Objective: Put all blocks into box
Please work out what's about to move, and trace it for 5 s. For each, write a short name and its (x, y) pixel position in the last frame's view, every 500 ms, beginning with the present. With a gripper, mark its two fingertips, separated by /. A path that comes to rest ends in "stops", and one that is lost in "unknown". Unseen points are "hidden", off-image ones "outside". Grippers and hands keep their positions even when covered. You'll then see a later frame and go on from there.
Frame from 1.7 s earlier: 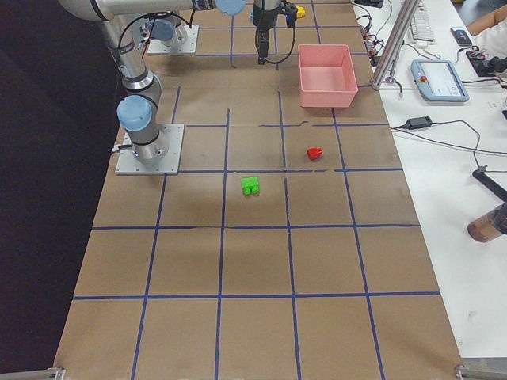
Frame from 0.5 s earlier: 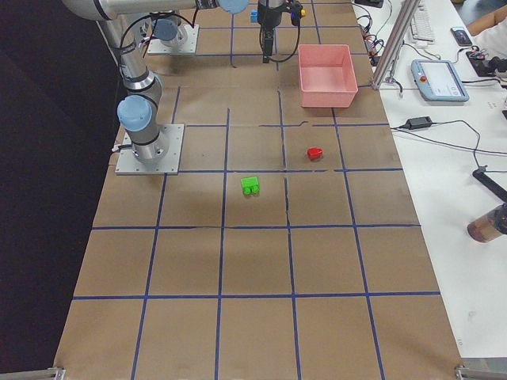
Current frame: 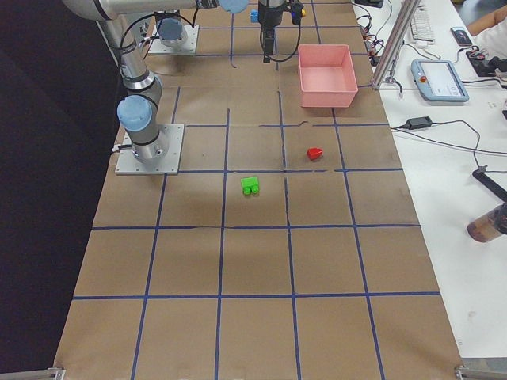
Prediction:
green block: (250, 185) (250, 185) (250, 185) (250, 185) (250, 185) (250, 185) (250, 185) (250, 185) (250, 185) (253, 185) (264, 181)
blue block: (258, 17) (258, 17) (258, 17) (258, 17) (269, 15) (281, 13) (293, 11) (304, 26) (313, 46) (319, 62) (318, 67)
robot's left gripper: outside outside outside/(261, 7) (260, 14)/(260, 21) (260, 19)/(259, 23) (265, 14)/(265, 18) (292, 12)/(290, 16) (316, 20)/(313, 24) (323, 46)/(321, 50) (321, 60)/(318, 66) (325, 46)/(319, 56)
robot's right gripper: (267, 50)/(268, 65) (271, 77)/(274, 96) (263, 117)/(268, 139) (256, 142)/(264, 163) (258, 163)/(266, 182) (257, 170)/(265, 189) (254, 174)/(262, 192) (247, 176)/(254, 194) (243, 180)/(249, 197) (246, 185)/(249, 195) (255, 190)/(256, 192)

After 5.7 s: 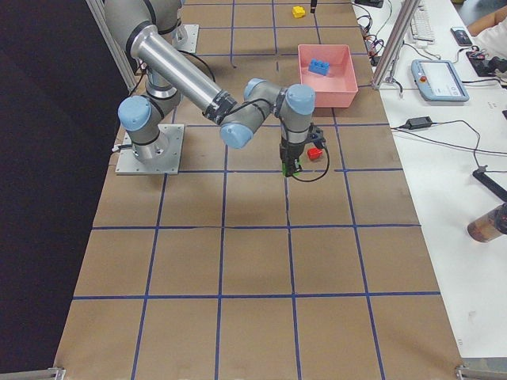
green block: (291, 167) (315, 127) (328, 70) hidden hidden hidden hidden hidden hidden hidden hidden
yellow block: (299, 12) (299, 12) hidden hidden (299, 12) (299, 12) (300, 13) (312, 20) (323, 26) (321, 50) (314, 78)
robot's left gripper: (315, 6)/(313, 16) outside/(300, 5) outside/(297, 5) (302, 4)/(290, 9) (304, 9)/(291, 13) (305, 13)/(294, 16) (305, 12)/(296, 15) (312, 6)/(304, 10) (323, 20)/(316, 25) (326, 46)/(320, 53) (322, 44)/(314, 54)
robot's right gripper: (285, 175)/(287, 177) (318, 118)/(319, 120) (326, 73)/(327, 75) (321, 76)/(324, 80) (323, 69)/(329, 80) (328, 69)/(334, 83) (331, 103)/(337, 120) (323, 130)/(332, 146) (314, 140)/(324, 156) (312, 145)/(320, 158) (316, 150)/(319, 156)

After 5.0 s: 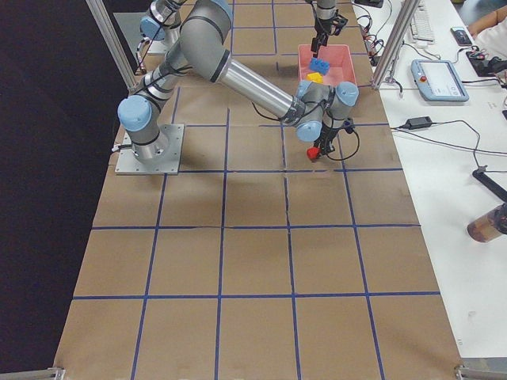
red block: (314, 154) (322, 125) (329, 97) (333, 77) (329, 80) (325, 85) hidden hidden hidden hidden hidden
robot's left gripper: (323, 45)/(314, 55) (310, 17)/(303, 26) outside outside outside outside outside outside outside outside outside
robot's right gripper: (315, 151)/(319, 156) (330, 143)/(333, 149) (342, 104)/(345, 110) (334, 73)/(336, 78) (328, 79)/(329, 87) (327, 71)/(330, 84) (323, 62)/(325, 75) (323, 56)/(325, 70) (308, 57)/(311, 73) (277, 57)/(277, 72) (272, 57)/(271, 73)

